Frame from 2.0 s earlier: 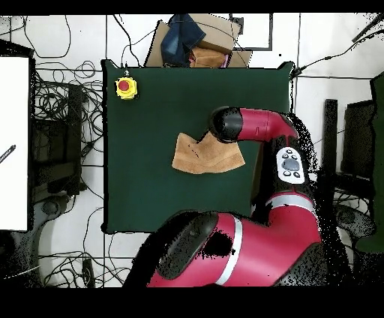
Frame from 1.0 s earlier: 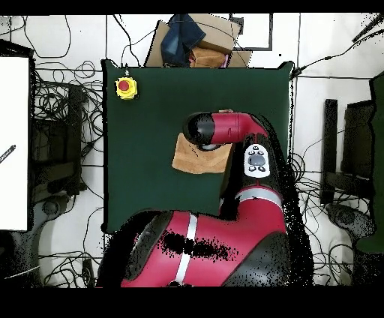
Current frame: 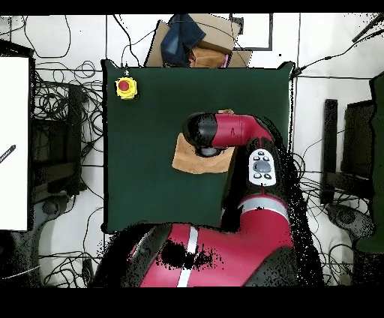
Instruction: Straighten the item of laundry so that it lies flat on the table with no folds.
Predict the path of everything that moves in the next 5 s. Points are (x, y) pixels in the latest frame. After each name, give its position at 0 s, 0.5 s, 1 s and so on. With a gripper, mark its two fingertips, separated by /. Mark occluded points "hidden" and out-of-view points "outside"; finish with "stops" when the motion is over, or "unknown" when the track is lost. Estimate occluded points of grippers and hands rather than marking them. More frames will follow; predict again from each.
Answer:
gripper: (207, 148)/(218, 147) (198, 161)/(210, 159) (184, 166)/(196, 163) (189, 163)/(199, 160) (196, 175)/(205, 172) (198, 179)/(207, 176) (200, 181)/(209, 178) (201, 178)/(210, 174) (206, 165)/(216, 162) (203, 155)/(212, 153) (198, 152)/(207, 150)

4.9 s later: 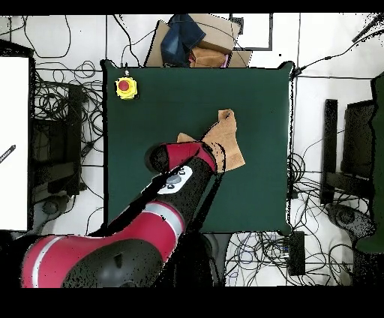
gripper: (200, 153)/(209, 150) (194, 152)/(204, 149) (191, 154)/(200, 152) (187, 155)/(196, 153) (183, 153)/(192, 152) (178, 145)/(188, 147) (163, 146)/(173, 147) (150, 154)/(160, 154) (159, 160)/(168, 160) (166, 159)/(176, 159) (171, 157)/(180, 157)

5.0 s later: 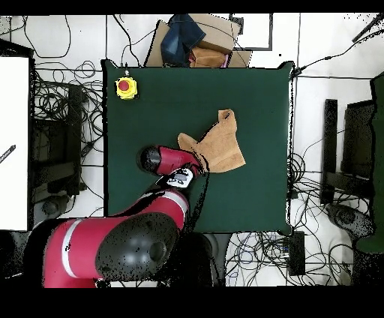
gripper: (171, 157)/(180, 157) (168, 150)/(177, 150) (170, 146)/(180, 146) (174, 147)/(184, 147) (177, 151)/(187, 151) (181, 156)/(190, 156) (179, 157)/(188, 156) (175, 158)/(184, 157) (178, 161)/(187, 160) (183, 168)/(192, 166) (186, 168)/(194, 166)

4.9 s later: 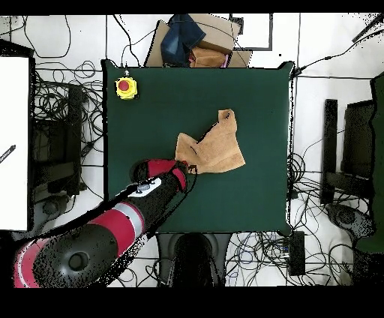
gripper: (185, 168)/(193, 167) (187, 167)/(196, 166) (182, 166)/(191, 165) (170, 153)/(180, 153) (162, 154)/(171, 154) (162, 162)/(171, 160) (168, 160)/(177, 159) (174, 161)/(182, 160) (174, 161)/(182, 159) (176, 158)/(184, 157) (174, 148)/(183, 147)

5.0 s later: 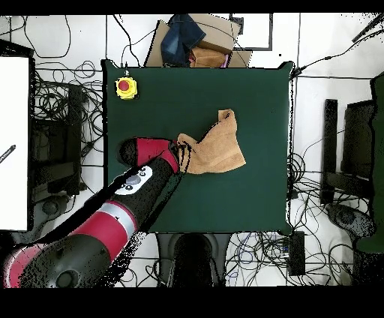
gripper: (174, 147)/(183, 146) (175, 148)/(184, 147) (177, 153)/(186, 152) (182, 160)/(191, 159) (185, 165)/(193, 164) (177, 159)/(185, 158) (168, 153)/(177, 152) (172, 158)/(180, 157) (176, 164)/(184, 162) (179, 164)/(187, 163) (179, 159)/(186, 158)

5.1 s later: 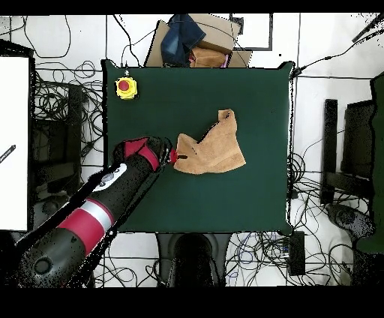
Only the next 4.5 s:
gripper: (177, 159)/(185, 158) (172, 157)/(179, 156) (173, 157)/(180, 156) (175, 160)/(182, 159) (176, 160)/(183, 159) (180, 157)/(187, 156) (180, 155)/(187, 154) (182, 153)/(182, 153) (181, 152)/(181, 152) (177, 155)/(177, 155)

